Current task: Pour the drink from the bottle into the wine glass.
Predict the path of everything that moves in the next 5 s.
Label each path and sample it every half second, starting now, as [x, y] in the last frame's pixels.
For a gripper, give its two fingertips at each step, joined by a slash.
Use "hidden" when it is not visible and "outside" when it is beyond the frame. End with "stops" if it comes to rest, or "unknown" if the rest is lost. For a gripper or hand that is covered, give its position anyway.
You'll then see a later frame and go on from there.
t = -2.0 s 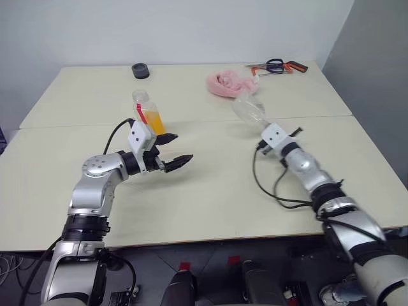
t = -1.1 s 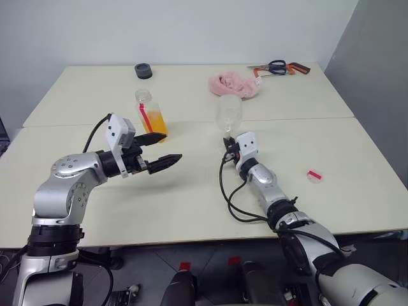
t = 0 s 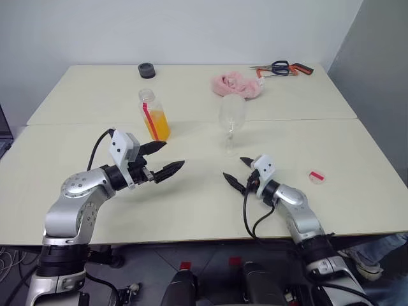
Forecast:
orange drink bottle with red stripe: [154, 115] [155, 115] [157, 115] [157, 115] [157, 114] [161, 113] [180, 104] [205, 95] [212, 89] [211, 85] [213, 81]
left gripper: [167, 142]/[185, 161] [156, 133]/[178, 148] [145, 123]/[170, 135] [137, 114]/[165, 123] [141, 108]/[164, 114] [148, 106]/[168, 109] [168, 96]/[187, 103] [195, 87]/[213, 97] [204, 78]/[218, 94] [204, 73]/[216, 90] [207, 70]/[216, 87]
right gripper: [222, 172]/[240, 157] [216, 175]/[233, 157] [210, 178]/[226, 157] [205, 179]/[220, 156] [203, 173]/[220, 151] [212, 165]/[231, 143] [235, 151]/[257, 131] [246, 140]/[270, 122] [250, 134]/[275, 116] stops

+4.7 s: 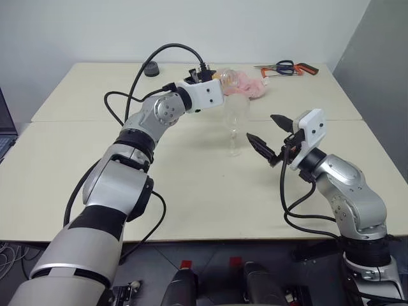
orange drink bottle with red stripe: [212, 83] [214, 79] [216, 75] [216, 72] [215, 71] [215, 70] [215, 70] [215, 68] stops
left gripper: [205, 71]/[216, 89] [208, 70]/[217, 86] [218, 68]/[217, 84] [224, 65]/[215, 80] [223, 62]/[214, 78] [222, 63]/[213, 79] [223, 63]/[214, 79] [223, 61]/[214, 77] stops
right gripper: [246, 133]/[270, 115] [250, 134]/[273, 116] [252, 136]/[275, 117] [252, 136]/[275, 117] [252, 138]/[275, 119] [252, 141]/[275, 123] [252, 144]/[275, 126] [252, 145]/[275, 126] [252, 144]/[275, 125] [253, 142]/[276, 124] [253, 140]/[276, 121]

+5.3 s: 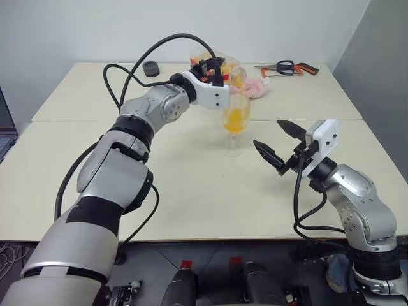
orange drink bottle with red stripe: [217, 66] [216, 66] [215, 66] [214, 66] [214, 66] [215, 66] [216, 65] [211, 67] [187, 82] [150, 111] [146, 113]
left gripper: [225, 59]/[215, 75] [224, 59]/[214, 75] [224, 60]/[214, 75] [223, 60]/[213, 75] [223, 60]/[213, 75] [224, 59]/[213, 75] [225, 58]/[215, 74] [215, 59]/[216, 73] [179, 75]/[197, 84] [138, 103]/[157, 106] [130, 107]/[154, 112]
right gripper: [254, 140]/[277, 120] [253, 140]/[276, 121] [253, 140]/[276, 121] [252, 140]/[276, 121] [254, 140]/[277, 121] [256, 141]/[278, 120] [254, 143]/[276, 122] [249, 145]/[270, 123] [231, 153]/[250, 129] [206, 166]/[222, 140] [204, 163]/[220, 138]

